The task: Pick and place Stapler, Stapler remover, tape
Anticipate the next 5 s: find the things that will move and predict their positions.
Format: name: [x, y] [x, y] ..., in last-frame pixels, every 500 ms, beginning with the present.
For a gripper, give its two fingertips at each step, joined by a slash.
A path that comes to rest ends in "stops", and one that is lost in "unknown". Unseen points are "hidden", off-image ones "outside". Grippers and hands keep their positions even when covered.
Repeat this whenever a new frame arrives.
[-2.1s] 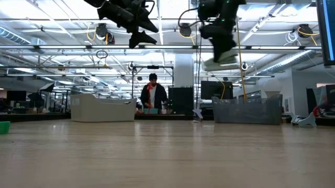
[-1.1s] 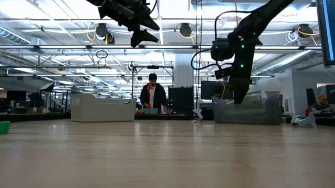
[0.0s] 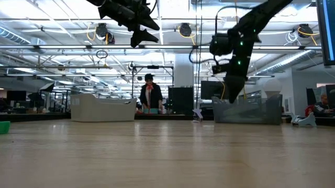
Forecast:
black stapler: hidden hidden hidden hidden hidden hidden hidden hidden [315, 60] [279, 63] [250, 69]
robot's left gripper: [158, 40]/[160, 30] [158, 40]/[160, 30] [157, 44]/[160, 35] stops
robot's right gripper: [230, 103]/[231, 101] [256, 58]/[262, 62] outside outside outside outside outside outside [315, 56]/[324, 65] [232, 59]/[237, 64] [236, 65]/[239, 66]

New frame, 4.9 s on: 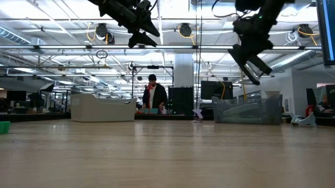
black stapler: [250, 65] [247, 87] [246, 97] [242, 104] [240, 109] [240, 113] stops
robot's left gripper: [157, 45]/[160, 37] [157, 45]/[160, 37] [157, 45]/[160, 36] [158, 44]/[161, 35] [158, 43]/[161, 35] [166, 40]/[167, 31] [161, 47]/[161, 37] [145, 50]/[146, 38] [124, 49]/[125, 34] [110, 27]/[102, 13] [104, 48]/[99, 37]
robot's right gripper: [239, 62]/[243, 64] [239, 88]/[239, 89] [241, 100]/[241, 101] [242, 108]/[241, 109] [242, 110]/[241, 111] [241, 109]/[240, 110] [236, 77]/[237, 77] [259, 44]/[260, 50] [274, 46]/[274, 49] [272, 45]/[273, 49] outside/[329, 47]

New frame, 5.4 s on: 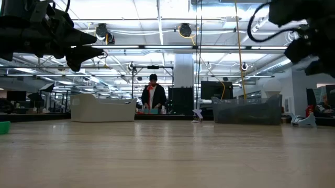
blue staple remover: hidden hidden hidden hidden hidden hidden [279, 71] [254, 91] [255, 104] [255, 106] [258, 110]
robot's right gripper: outside outside outside outside outside outside [272, 66]/[271, 68] [253, 96]/[253, 96] [255, 105]/[255, 105] [254, 106]/[255, 106] [253, 103]/[254, 104]

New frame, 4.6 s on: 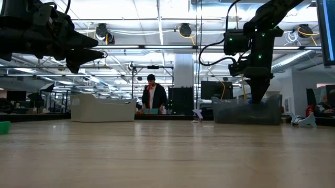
blue staple remover: [255, 106] [258, 111] [262, 116] [264, 120] stops
robot's left gripper: [104, 53]/[100, 42] [104, 53]/[100, 42] [104, 53]/[100, 42] [104, 54]/[100, 43] [104, 53]/[100, 43] [104, 50]/[99, 40] [99, 53]/[94, 42] [99, 57]/[95, 48] stops
robot's right gripper: [254, 106]/[255, 106] [252, 98]/[254, 99] [288, 22]/[292, 32] outside outside outside outside outside outside outside outside

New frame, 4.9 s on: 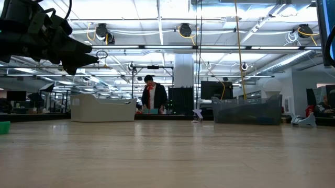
green staple remover: hidden [294, 67] [266, 79] [257, 92] [260, 101] [258, 106] [252, 116] [250, 119] stops
robot's left gripper: [99, 58]/[94, 49] [99, 57]/[94, 47] [99, 56]/[94, 46] [99, 55]/[94, 45] [99, 55]/[94, 45] [99, 56]/[94, 45] [99, 57]/[94, 44] [98, 36]/[91, 20] [101, 31]/[98, 15] [88, 66]/[90, 52] [58, 99]/[74, 91]
robot's right gripper: outside [283, 68]/[288, 74] [247, 61]/[249, 64] [252, 90]/[256, 92] [255, 100]/[258, 102] [251, 98]/[257, 101] [225, 38]/[226, 46] [236, 28]/[235, 36] [256, 27]/[254, 33] [260, 22]/[258, 25] [260, 21]/[258, 25]

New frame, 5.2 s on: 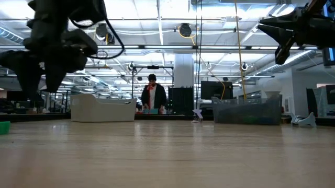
green tape dispenser: [3, 127] [3, 127] [3, 127] [4, 127] [5, 127] [5, 127] [8, 127] [12, 135] hidden hidden hidden
robot's left gripper: [30, 99]/[51, 94] outside/[17, 96] outside outside/[4, 133] outside/[11, 133] outside/[13, 132] outside/[5, 131] [85, 111]/[89, 109] [145, 81]/[145, 81] [133, 32]/[133, 32] [69, 16]/[69, 16]
robot's right gripper: [259, 23]/[258, 26] [259, 23]/[258, 26] [260, 22]/[258, 25] [260, 22]/[258, 25] [260, 22]/[258, 25] [260, 22]/[258, 25] [258, 24]/[257, 27] [257, 25]/[255, 29] [242, 39]/[241, 42] [241, 40]/[240, 43] [240, 43]/[240, 46]

